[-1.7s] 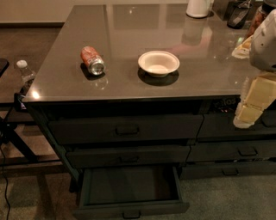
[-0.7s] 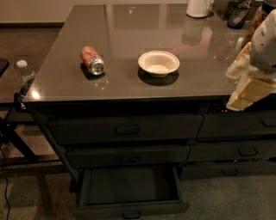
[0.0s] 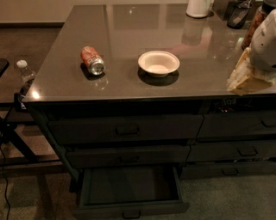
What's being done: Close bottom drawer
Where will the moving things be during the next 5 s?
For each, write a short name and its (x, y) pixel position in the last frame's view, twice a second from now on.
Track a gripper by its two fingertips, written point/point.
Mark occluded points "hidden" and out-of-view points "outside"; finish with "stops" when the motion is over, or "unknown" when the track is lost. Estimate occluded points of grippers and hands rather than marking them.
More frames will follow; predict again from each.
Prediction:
robot gripper with yellowish fingers: (228, 87)/(229, 91) (229, 94)/(231, 98) (224, 121)/(226, 126) (218, 152)/(220, 156) (217, 157)/(219, 161) (202, 178)/(204, 182) (193, 190)/(195, 194) (186, 200)/(188, 204) (179, 217)/(181, 218) (175, 218)/(177, 218) (175, 218)/(177, 218)

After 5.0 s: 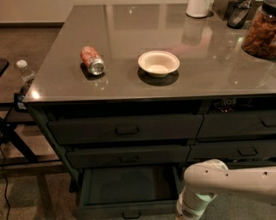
dark gray drawer with black handle: (131, 191) (131, 191) (131, 191) (131, 191) (131, 191) (131, 191) (131, 189) (131, 186) (131, 186) (130, 184) (130, 181)
robot gripper with yellowish fingers: (175, 218)/(177, 218) (174, 218)/(176, 218) (173, 218)/(175, 218) (172, 218)/(174, 218) (171, 218)/(173, 218) (170, 218)/(171, 218) (168, 214)/(169, 216) (166, 208)/(168, 211) (165, 208)/(167, 211) (164, 207)/(166, 210) (163, 205)/(164, 208)

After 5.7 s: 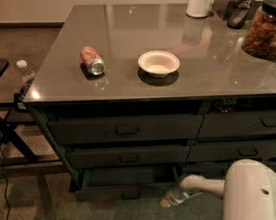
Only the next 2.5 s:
dark gray drawer with black handle: (130, 177) (130, 176) (130, 173) (130, 170) (130, 169) (130, 168)
robot gripper with yellowish fingers: (160, 203)/(162, 206) (160, 198)/(162, 201) (160, 193)/(162, 196) (160, 189)/(162, 192) stops

